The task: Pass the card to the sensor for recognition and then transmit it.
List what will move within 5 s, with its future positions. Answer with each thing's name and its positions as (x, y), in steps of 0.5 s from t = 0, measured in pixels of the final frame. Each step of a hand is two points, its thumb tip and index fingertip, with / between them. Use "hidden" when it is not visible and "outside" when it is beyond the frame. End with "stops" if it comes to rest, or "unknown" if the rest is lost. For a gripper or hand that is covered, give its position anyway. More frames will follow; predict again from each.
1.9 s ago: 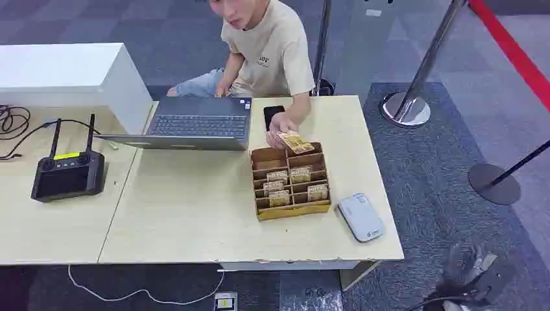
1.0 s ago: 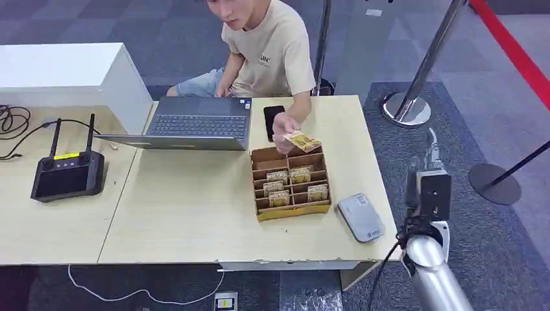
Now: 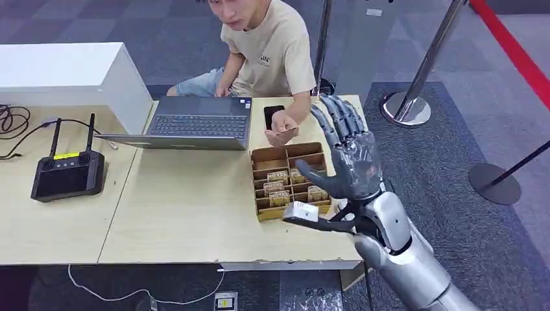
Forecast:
yellow printed card: (287, 131) hidden hidden hidden hidden hidden hidden hidden (381, 194) (374, 204) (370, 207)
robot hand: (299, 163)/(313, 108) (292, 176)/(282, 131) (288, 186)/(263, 149) (288, 183)/(275, 169) (288, 183)/(278, 173) (289, 181)/(282, 172) (318, 183)/(312, 173) (354, 186)/(348, 175) (379, 191)/(373, 180) (372, 201)/(366, 191) (370, 204)/(363, 195)
human hand on the right: (282, 130)/(277, 140) (283, 135)/(279, 144) (284, 140)/(281, 150) (289, 151)/(276, 150) (289, 155)/(276, 158) (256, 85)/(248, 90) (240, 49)/(231, 51) (231, 27)/(218, 24) (224, 13)/(209, 8) (231, 26)/(219, 23) (245, 36)/(233, 33)

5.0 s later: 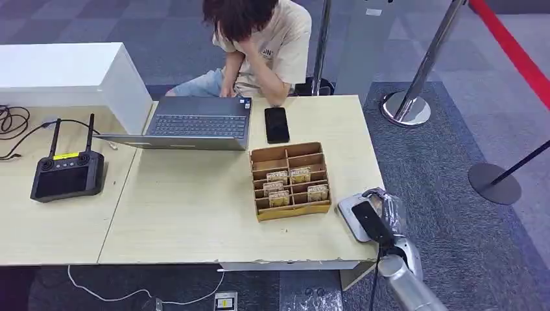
yellow printed card: (370, 207) (371, 204) (374, 171) (342, 119) (316, 77) hidden hidden hidden hidden hidden (246, 81)
robot hand: (370, 204)/(363, 195) (370, 201)/(363, 191) (377, 165)/(373, 154) (340, 118)/(337, 105) (309, 85)/(306, 71) (303, 101)/(298, 94) (303, 106)/(296, 99) (299, 106)/(291, 99) (294, 105)/(285, 97) (293, 112)/(276, 91) (288, 125)/(271, 78)
human hand on the right: (245, 36)/(233, 33) (229, 32)/(217, 31) (229, 29)/(217, 26) (223, 24)/(209, 20) (215, 19)/(202, 15) (207, 16)/(197, 12) (213, 21)/(205, 18) (239, 50)/(233, 52) (272, 85)/(272, 95) (284, 102)/(283, 113) (251, 83)/(247, 90)

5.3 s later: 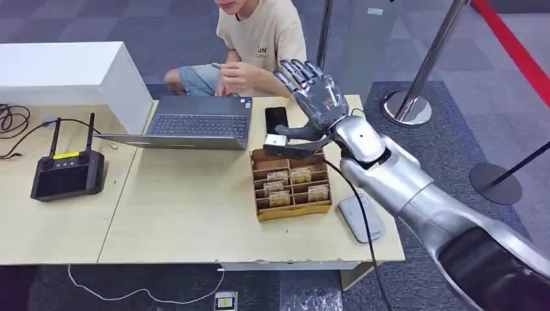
robot hand: (278, 129)/(275, 72) (279, 160)/(286, 96) (288, 186)/(300, 110) (280, 192)/(294, 123) (290, 197)/(294, 138) (300, 203)/(295, 152) (303, 203)/(299, 153) (306, 204)/(303, 155) (310, 205)/(308, 156) (315, 207)/(316, 159) (316, 209)/(317, 161)
human hand on the right: (222, 65)/(219, 71) (219, 72)/(216, 78) (217, 63)/(216, 69) (219, 74)/(215, 79) (217, 72)/(211, 78) (216, 71)/(208, 76) (217, 71)/(211, 76) stops
human hand on the left: (225, 92)/(218, 97) (223, 92)/(216, 97) (222, 88)/(216, 93) (220, 74)/(215, 80) (217, 71)/(213, 77) (215, 67)/(211, 73) stops

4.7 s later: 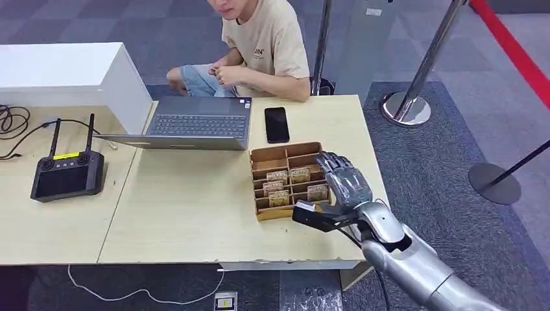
robot hand: (316, 207)/(317, 159) (315, 210)/(317, 162) (315, 212)/(315, 164) (315, 214)/(314, 166) (322, 211)/(315, 167) (325, 202)/(317, 175) (325, 200)/(317, 177) (325, 202)/(315, 174) (325, 198)/(317, 180) (325, 201)/(315, 173) (324, 202)/(314, 174)

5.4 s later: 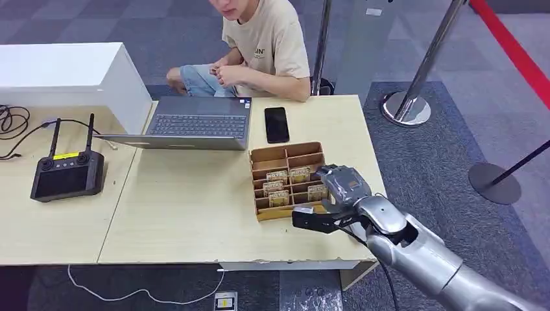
yellow printed card: (300, 176) (300, 176) (300, 176) (301, 177) (304, 179) (306, 179) (309, 178) stops
robot hand: (323, 202)/(314, 174) (320, 198)/(311, 172) (318, 196)/(310, 172) (320, 195)/(312, 175) (322, 194)/(316, 180) (323, 192)/(317, 179) (324, 190)/(315, 159) (323, 191)/(311, 146) (315, 184)/(301, 139) (313, 177)/(305, 157) (311, 179)/(304, 155)

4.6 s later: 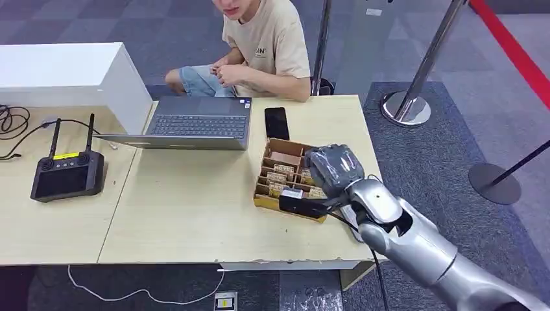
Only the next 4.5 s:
yellow printed card: hidden hidden (215, 74) (214, 73) (215, 76) (214, 78) (213, 81) (213, 83) (215, 87) (216, 90)
yellow printed card: (311, 178) (311, 178) (311, 178) (311, 178) (310, 181) (310, 181) (310, 181) (307, 172) (300, 159) (294, 145)
robot hand: (313, 175)/(306, 162) (311, 180)/(303, 154) (310, 178)/(304, 160) (311, 180)/(306, 167) (310, 178)/(307, 165) (311, 180)/(307, 164) (312, 183)/(307, 163) (310, 176)/(305, 157) (306, 162)/(302, 146) (302, 147)/(299, 135)
human hand on the right: (218, 69)/(215, 74) (218, 69)/(215, 74) (216, 66)/(211, 72) (284, 127)/(294, 132) (296, 149)/(311, 148) (297, 151)/(310, 150) (299, 151)/(311, 152) (301, 149)/(312, 151) (302, 144)/(313, 149) (303, 140)/(314, 146)
human hand on the left: (214, 66)/(211, 72) (214, 66)/(211, 72) (213, 68)/(211, 74) (211, 69)/(208, 74) (211, 72)/(207, 75) (210, 74)/(206, 77) (210, 76)/(206, 79) (211, 79)/(206, 82) (213, 83)/(208, 85) (215, 86)/(209, 89)

